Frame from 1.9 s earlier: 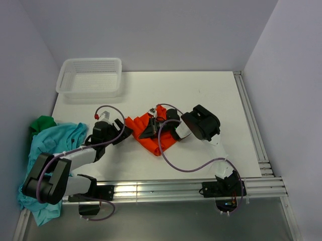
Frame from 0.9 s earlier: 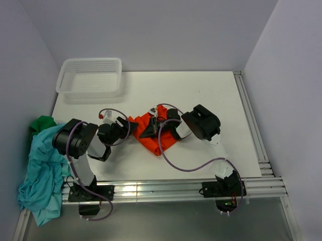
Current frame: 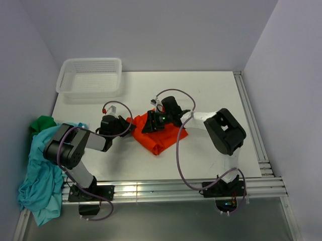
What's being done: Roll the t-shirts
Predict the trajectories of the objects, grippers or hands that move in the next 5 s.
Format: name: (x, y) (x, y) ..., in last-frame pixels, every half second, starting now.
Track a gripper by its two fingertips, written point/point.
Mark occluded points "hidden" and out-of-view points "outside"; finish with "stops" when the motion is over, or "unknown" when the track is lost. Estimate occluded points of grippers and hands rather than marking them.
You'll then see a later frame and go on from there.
orange t-shirt: (157, 132) (157, 133) (157, 134) (157, 135) (157, 136) (155, 138) (154, 139) (153, 139) (154, 140) (159, 140) (162, 139)
robot's left gripper: (135, 127)/(135, 126) (135, 128)/(136, 127) (136, 130)/(137, 129) (134, 129)/(135, 129) (134, 130)/(135, 129) (133, 132)/(134, 132) (133, 134)/(134, 134) (133, 134)/(134, 134) (132, 135)/(135, 134) (128, 131)/(138, 125) (128, 136)/(138, 130)
robot's right gripper: (142, 132)/(147, 132) (148, 144)/(148, 144) (150, 151)/(153, 149) (149, 153)/(151, 152) (149, 161)/(153, 158) (132, 151)/(141, 145) (133, 151)/(141, 144) (134, 149)/(141, 143) (137, 147)/(137, 147) (144, 145)/(144, 145) (148, 142)/(148, 142)

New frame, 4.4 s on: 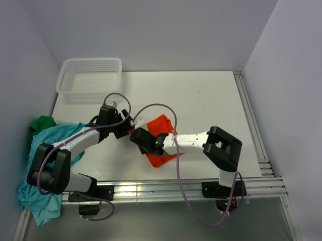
orange t-shirt: (158, 141) (162, 139) (165, 137) (167, 137) (167, 137) (167, 137) (165, 135) (165, 138) (163, 142) (162, 145) (162, 146)
robot's left gripper: (129, 133)/(139, 126) (128, 134)/(138, 128) (130, 135)/(140, 131) (136, 131)/(144, 127) (141, 128)/(146, 125) (145, 127)/(145, 127) (142, 126)/(142, 126) (142, 128)/(142, 128) (144, 131)/(144, 131) stops
robot's right gripper: (143, 145)/(143, 145) (148, 143)/(148, 143) (150, 141)/(150, 141) (152, 139)/(152, 139) (152, 139)/(152, 139) (152, 139)/(152, 139) (153, 136)/(158, 138) (160, 151)/(160, 151) (162, 157)/(162, 157) (151, 161)/(157, 161) (154, 166)/(160, 166)

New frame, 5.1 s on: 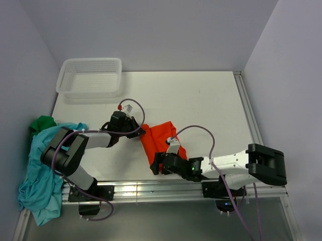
orange t-shirt: (163, 146) (161, 144) (160, 144) (160, 144) (164, 145) (168, 147) (170, 149) (169, 150) stops
robot's left gripper: (144, 132)/(144, 132) (142, 131)/(143, 131) (143, 132)/(143, 132) (143, 132)/(143, 132) (143, 133)/(143, 133) (143, 134)/(144, 133) (137, 131)/(148, 127) (142, 123)/(153, 122) (156, 131)/(167, 132) (165, 129)/(171, 131) (166, 131)/(166, 131)
robot's right gripper: (151, 167)/(164, 164) (142, 156)/(157, 149) (141, 155)/(153, 146) (144, 155)/(152, 146) (147, 150)/(151, 145) (153, 147)/(153, 147) (157, 149)/(157, 148) (156, 153)/(157, 152) stops

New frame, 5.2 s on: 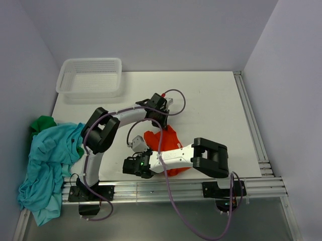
robot's left gripper: (166, 129)/(166, 129) (164, 128)/(164, 128) (163, 127)/(163, 127) (157, 126)/(160, 127) (140, 121)/(154, 121) (135, 139)/(149, 135) (143, 137)/(155, 132) (151, 134)/(151, 134) stops
robot's right gripper: (157, 155)/(158, 154) (161, 155)/(162, 154) (160, 152)/(161, 152) (161, 149)/(161, 150) (162, 149)/(162, 149) (162, 149)/(163, 150) (162, 149)/(163, 150) (163, 149)/(163, 149) (165, 144)/(171, 146) (164, 151)/(178, 146) (152, 153)/(167, 143)

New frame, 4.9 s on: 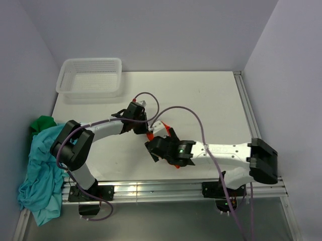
orange t-shirt: (170, 145) (170, 145) (170, 145) (171, 145) (171, 147) (170, 148) (169, 150) (165, 152) (164, 152) stops
robot's left gripper: (150, 132)/(150, 132) (151, 132)/(151, 132) (152, 133)/(152, 133) (152, 133)/(152, 133) (145, 129)/(152, 127) (150, 127)/(158, 126) (146, 127)/(157, 125) (136, 129)/(148, 125) (136, 139)/(147, 134) (137, 138)/(147, 133) (138, 141)/(147, 136)
robot's right gripper: (155, 151)/(170, 142) (156, 156)/(166, 146) (159, 151)/(166, 144) (166, 146)/(166, 146) (167, 148)/(168, 148) (166, 150)/(167, 149) (162, 153)/(163, 152) (159, 154)/(160, 154) (158, 154)/(158, 154) stops

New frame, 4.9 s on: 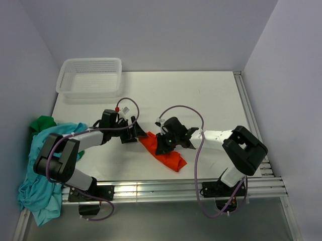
orange t-shirt: (163, 152) (163, 152) (162, 151) (161, 150) (159, 150) (155, 149) (155, 149) (155, 149) (154, 144) (142, 119) (125, 91)
robot's left gripper: (137, 140)/(147, 135) (141, 139)/(147, 136) (145, 139)/(146, 139) (141, 137)/(142, 136) (137, 141)/(138, 141) (133, 142)/(134, 142) (133, 144)/(134, 143) (134, 143)/(134, 143) (133, 142)/(134, 142) (123, 110)/(123, 109) (104, 82)/(105, 82)
robot's right gripper: (156, 153)/(157, 153) (156, 153)/(157, 153) (156, 153)/(157, 152) (156, 151)/(166, 146) (172, 146)/(185, 148) (172, 151)/(184, 157) (171, 150)/(181, 155) (174, 152)/(176, 153) (173, 149)/(173, 149) (160, 123)/(160, 123) (140, 93)/(140, 93)

